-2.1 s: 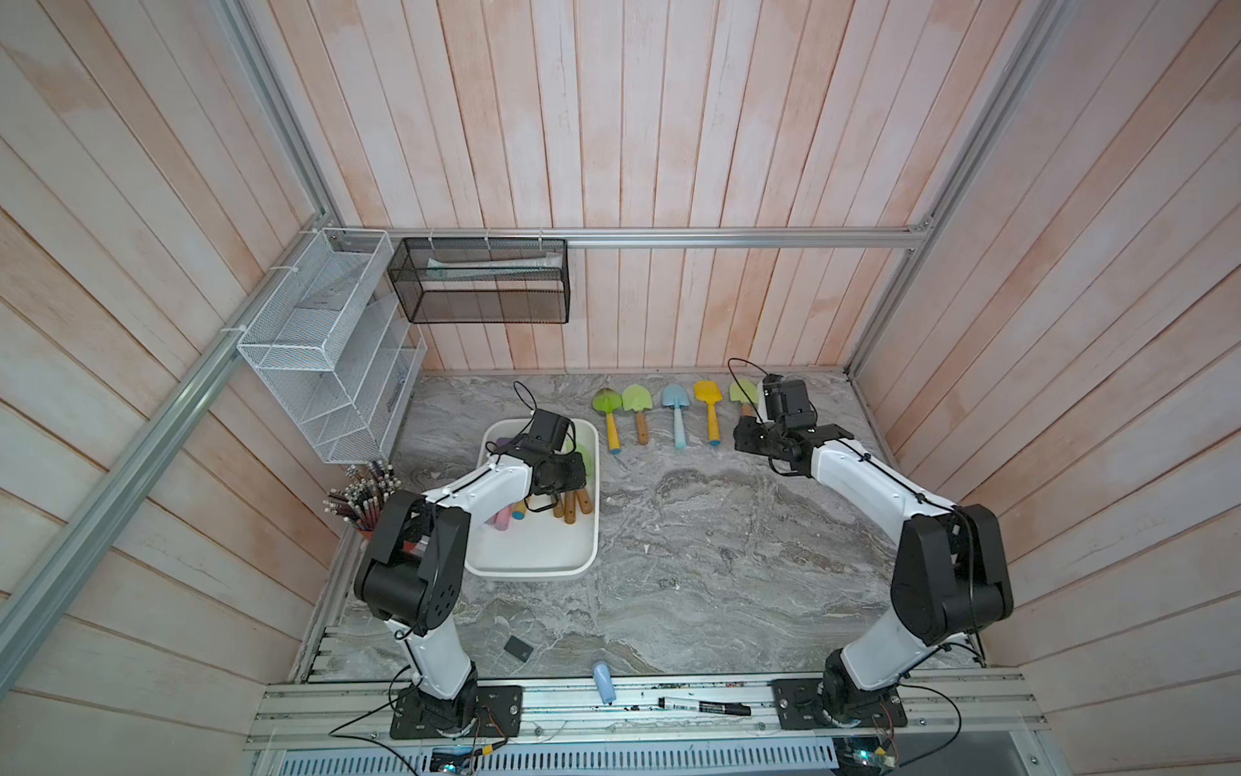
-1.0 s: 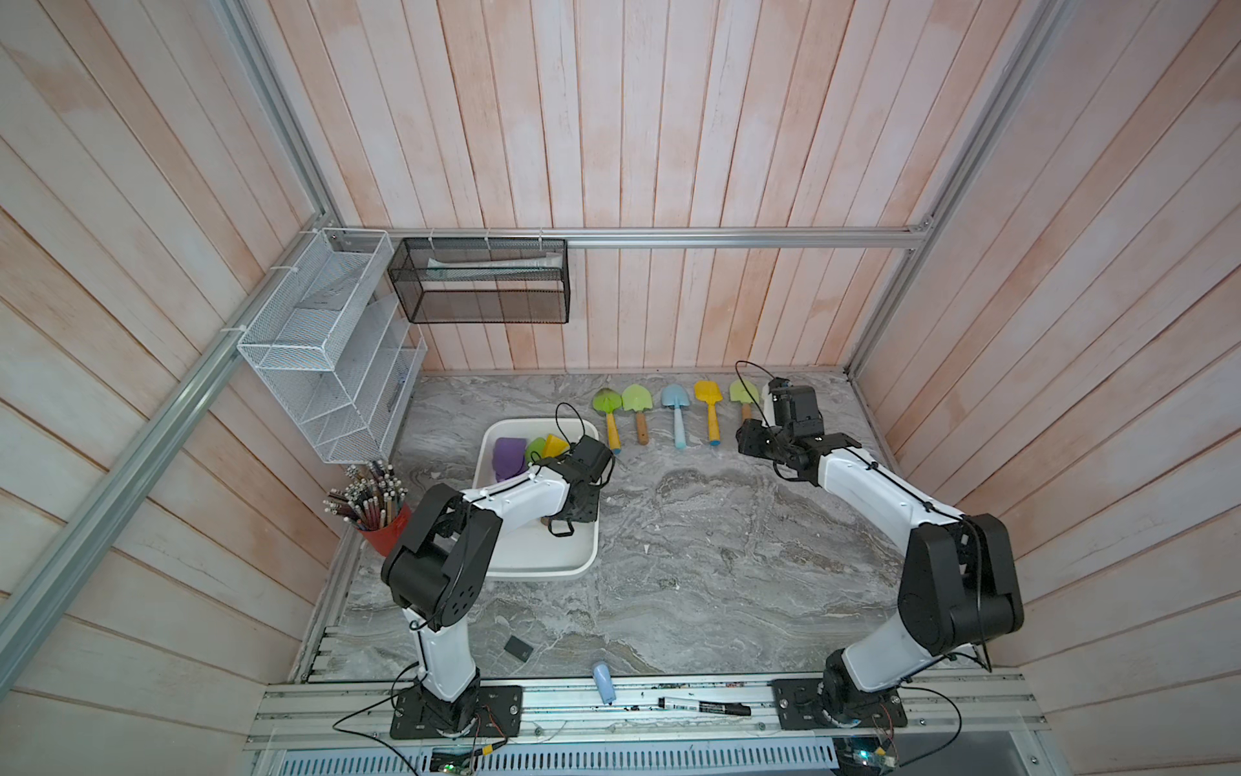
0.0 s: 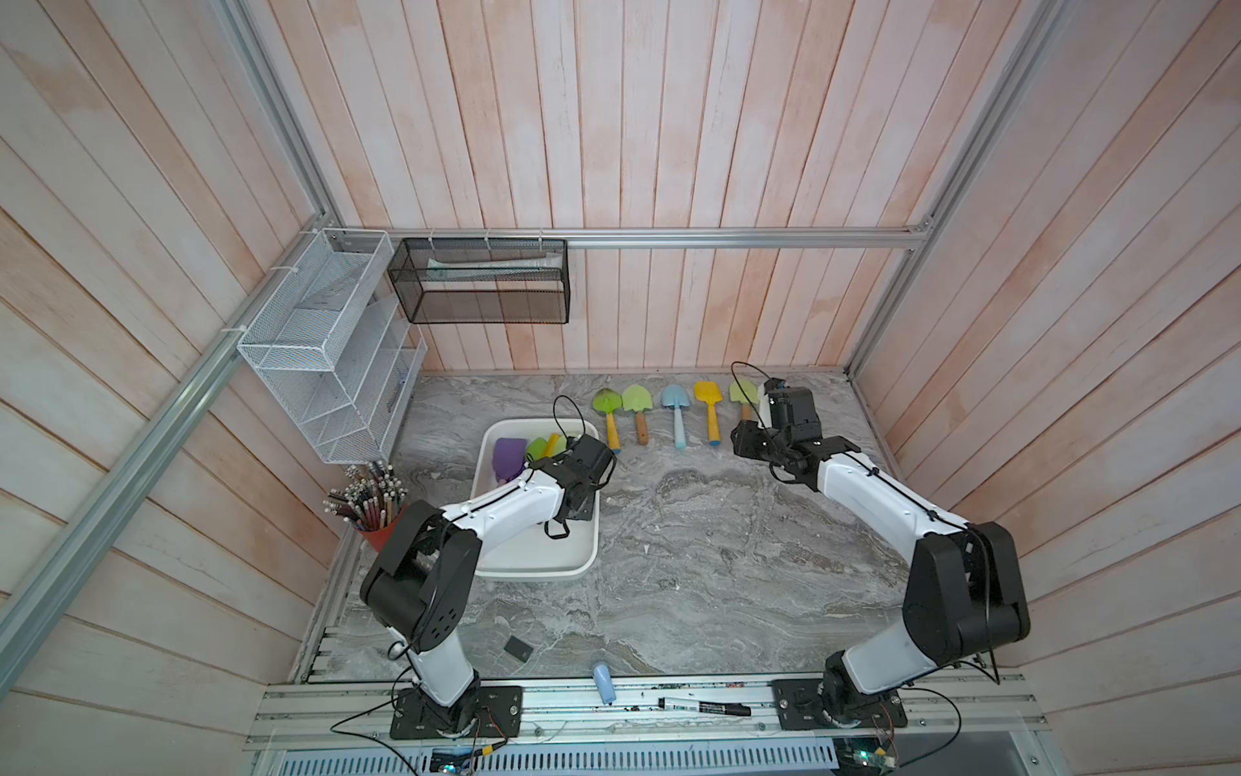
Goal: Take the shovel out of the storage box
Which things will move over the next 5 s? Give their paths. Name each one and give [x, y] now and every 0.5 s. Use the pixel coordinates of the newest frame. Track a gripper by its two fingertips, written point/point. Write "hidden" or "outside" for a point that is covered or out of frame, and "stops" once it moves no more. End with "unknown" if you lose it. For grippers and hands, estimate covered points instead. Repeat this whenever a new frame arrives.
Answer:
light green shovel with wooden handle: hidden [550, 443] [557, 433] [569, 428] [585, 427] [591, 427] [620, 416] [626, 448] [629, 481] [624, 493] [624, 497]
robot's left gripper: [559, 501]/[569, 503] [538, 486]/[547, 484] [559, 482]/[563, 477] [579, 469]/[580, 465] [588, 468]/[589, 464] [587, 474]/[591, 465] [542, 477]/[557, 467] [521, 483]/[543, 474] [520, 486]/[542, 479] [532, 498]/[555, 492] [540, 508]/[563, 503]
robot's right gripper: [732, 434]/[752, 438] [691, 430]/[709, 433] [616, 438]/[624, 442] [583, 443]/[586, 448] [576, 441]/[575, 445] [578, 444]/[577, 446] [611, 426]/[617, 428] [627, 474]/[636, 474] [624, 491]/[633, 490] [622, 502]/[631, 501] [618, 501]/[631, 500]

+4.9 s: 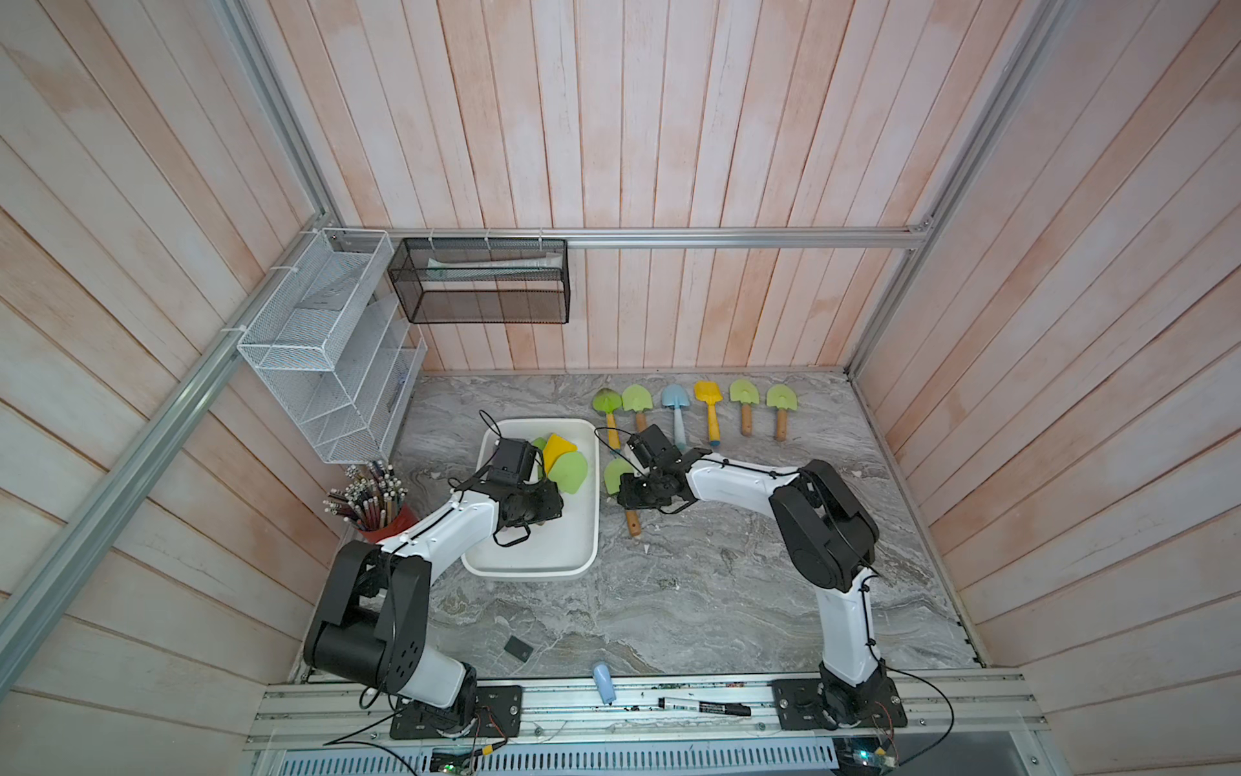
light green shovel with wooden handle: [562, 485] [562, 485] hidden hidden hidden [564, 425] [575, 423] [591, 423] [602, 425] [631, 420] [658, 455]
robot's left gripper: [540, 509]/[562, 504] [551, 508]/[572, 505] [554, 511]/[573, 514] [554, 517]/[563, 519] [555, 490]/[564, 490] [559, 465]/[565, 461] [582, 460]/[584, 457] [596, 459]/[598, 456] [605, 461]/[606, 459] [572, 458]/[585, 450] [540, 487]/[563, 478]
robot's right gripper: [618, 501]/[630, 500] [629, 502]/[643, 502] [635, 499]/[649, 499] [638, 500]/[652, 500] [633, 477]/[654, 478] [607, 453]/[621, 454] [588, 449]/[593, 453] [588, 438]/[587, 441] [587, 437]/[586, 439] [618, 430]/[620, 433] [649, 467]/[658, 469]

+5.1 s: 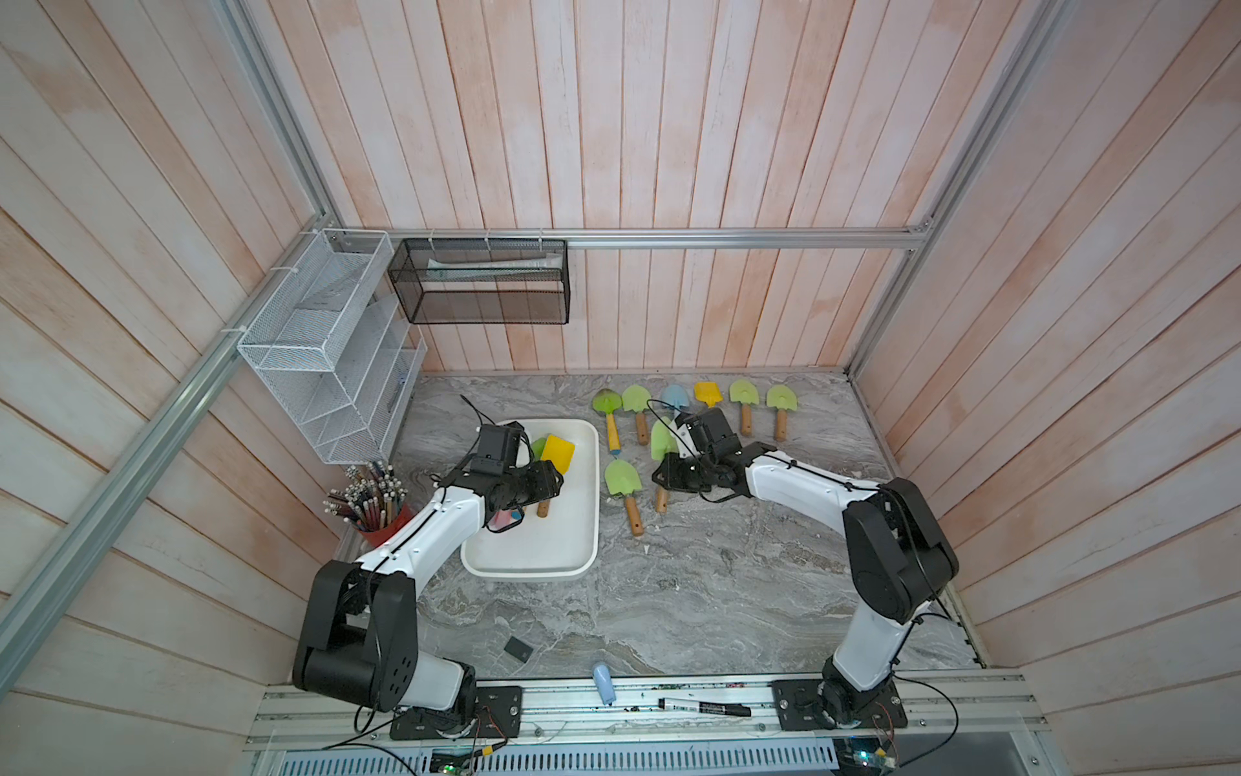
light green shovel with wooden handle: [663, 464] [659, 488] stops
yellow shovel with wooden handle: [553, 473] [553, 473] [553, 473] [553, 473] [553, 473] hidden hidden [556, 448] [572, 444] [583, 438] [593, 431]
robot's left gripper: [539, 487]/[562, 480] [535, 493]/[561, 490] [532, 498]/[558, 495] [534, 500]/[559, 498] [538, 501]/[557, 500] [547, 498]/[559, 499] [547, 500]/[556, 500] [550, 480]/[560, 479] [575, 474]/[579, 471] [586, 456]/[586, 453] [597, 461]/[597, 457]
robot's right gripper: [654, 477]/[662, 478] [655, 503]/[664, 502] [656, 504]/[665, 504] [655, 503]/[666, 503] [653, 502]/[666, 502] [658, 492]/[671, 492] [663, 490]/[677, 490] [653, 467]/[670, 468] [614, 443]/[624, 445] [601, 442]/[600, 445] [592, 441]/[588, 443]

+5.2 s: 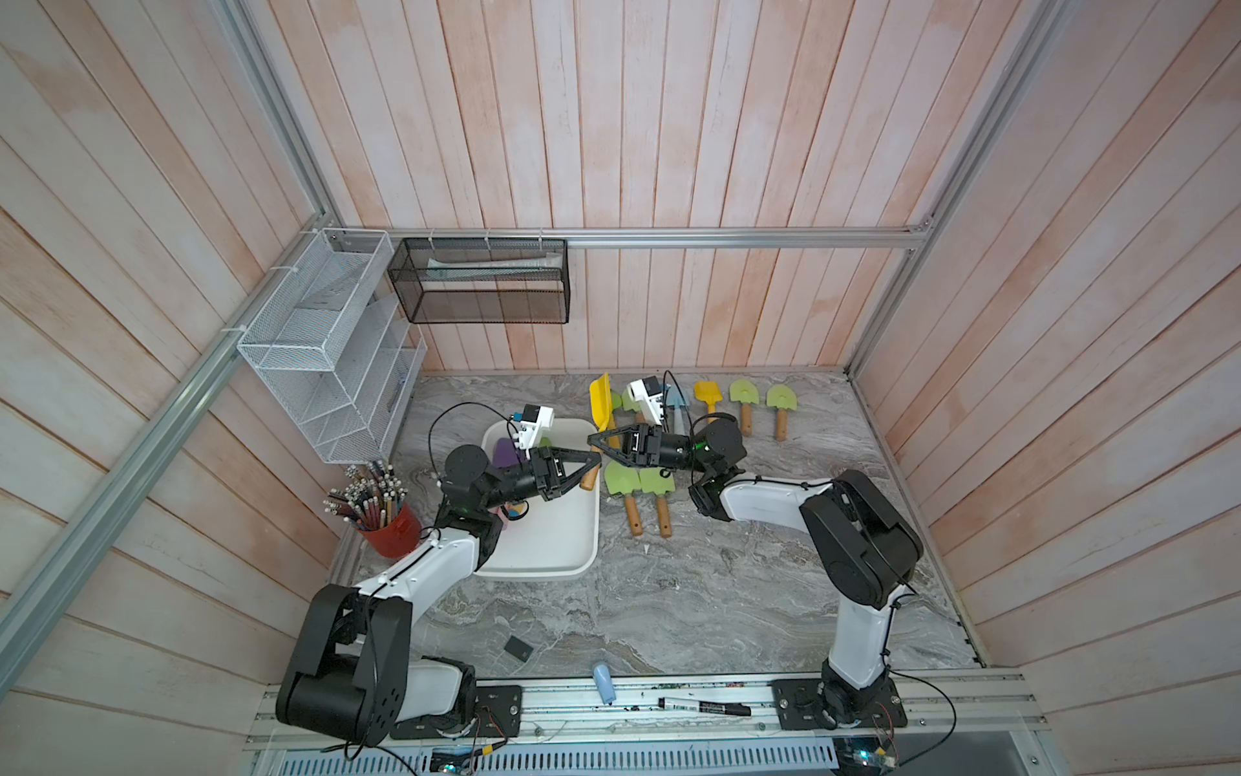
yellow shovel with wooden handle: [597, 429] [611, 425] [659, 429] [690, 454] [696, 483] [694, 489] stops
robot's left gripper: [600, 461]/[600, 458] [591, 462]/[594, 453] [542, 468]/[561, 458] [522, 488]/[546, 479] [519, 489]/[543, 480] [521, 497]/[544, 488] [528, 502]/[551, 494] [524, 497]/[548, 490] [511, 494]/[535, 487] [518, 505]/[541, 502] [525, 502]/[536, 501]
robot's right gripper: [591, 439]/[588, 441] [604, 434]/[602, 436] [650, 436]/[653, 439] [683, 464]/[691, 466] [692, 493]/[701, 494] [691, 501]/[701, 501] [689, 500]/[700, 500] [689, 502]/[705, 503] [692, 483]/[710, 485] stops

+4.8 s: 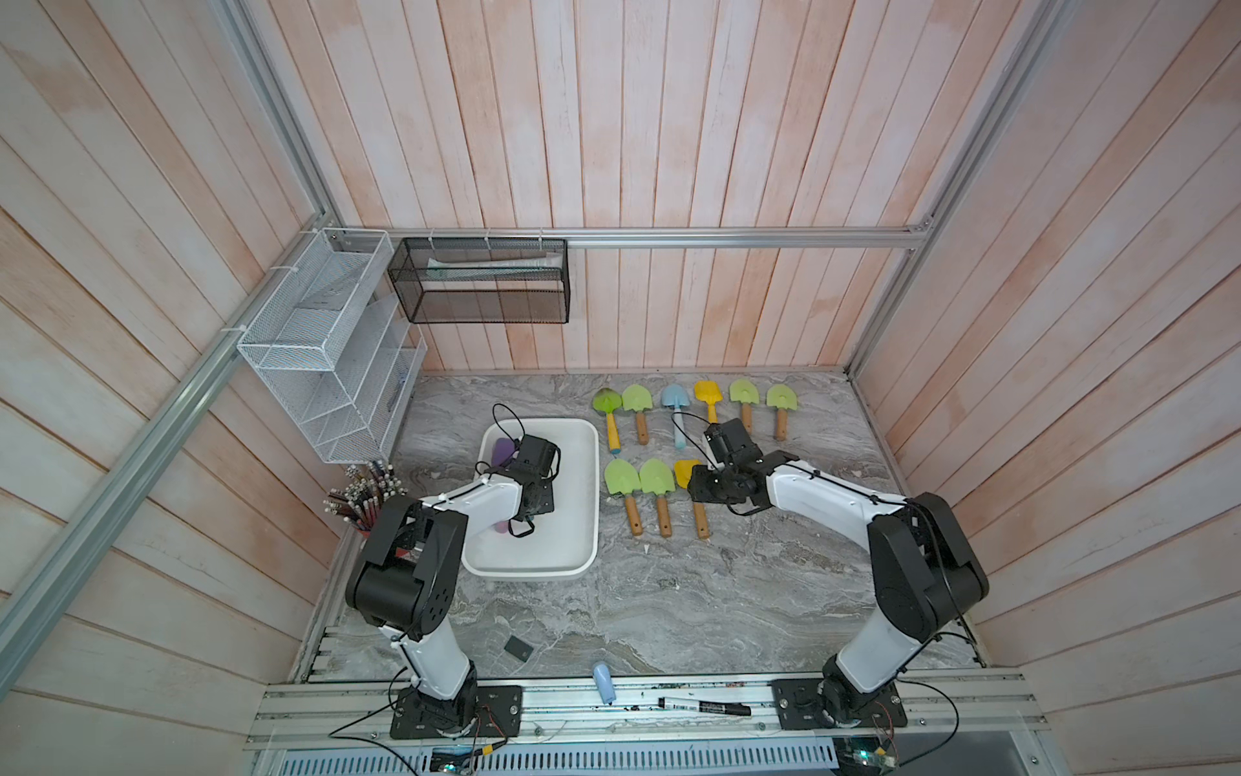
green shovel with yellow handle: hidden [551, 477] [568, 437] [589, 431] [600, 429] [629, 429] [671, 430] [710, 454] [726, 475] [727, 488] [727, 495]
robot's left gripper: [522, 501]/[534, 500] [547, 497]/[557, 496] [569, 463]/[576, 459] [590, 455]/[592, 451] [600, 455]/[602, 451] [600, 463]/[606, 456] [547, 465]/[564, 455] [505, 486]/[527, 474] [482, 501]/[504, 486] [486, 507]/[503, 498] [504, 509]/[520, 501]
robot's right gripper: [689, 488]/[708, 489] [690, 486]/[708, 488] [655, 449]/[671, 452] [615, 438]/[621, 443] [595, 435]/[597, 439] [597, 432]/[598, 434] [656, 427]/[659, 429] [709, 463]/[717, 465] [726, 483]/[734, 484] [726, 493]/[734, 494] [724, 499]/[732, 500]

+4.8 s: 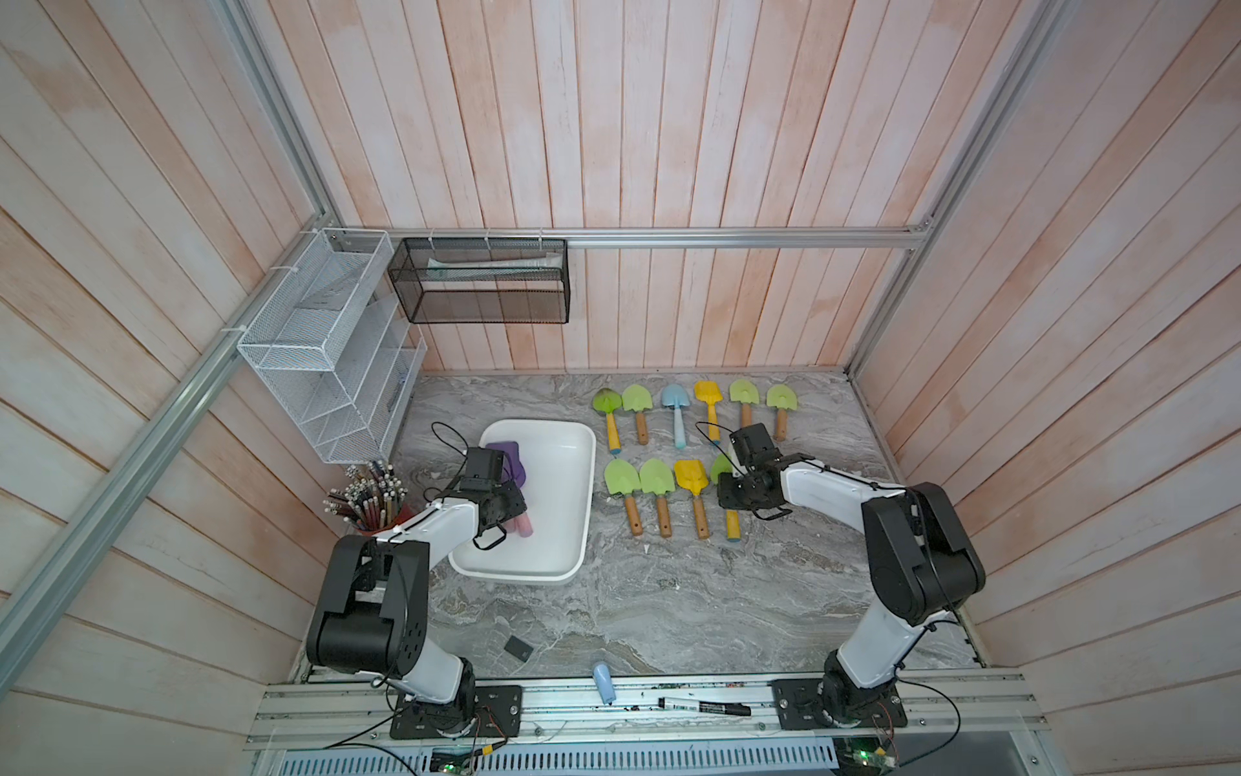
purple shovel with pink handle: [510, 483] [509, 486] [508, 487] [507, 487] [507, 487] [508, 487] [509, 469] [539, 441] [578, 424] [599, 419] [608, 416]
robot's left gripper: [501, 508]/[517, 500] [496, 507]/[514, 499] [487, 507]/[500, 501] [491, 517]/[506, 510] [500, 518]/[516, 512] [510, 517]/[520, 514] [510, 507]/[520, 504] [544, 471]/[552, 468] [582, 457]/[585, 454] [607, 454]/[609, 451] [615, 453]/[616, 450]
robot's right gripper: [724, 498]/[733, 499] [721, 501]/[735, 502] [726, 491]/[743, 493] [727, 493]/[744, 495] [727, 493]/[744, 495] [726, 493]/[744, 495] [727, 483]/[747, 486] [691, 452]/[708, 456] [643, 435]/[650, 439] [611, 421]/[611, 425] [608, 421]/[607, 423]

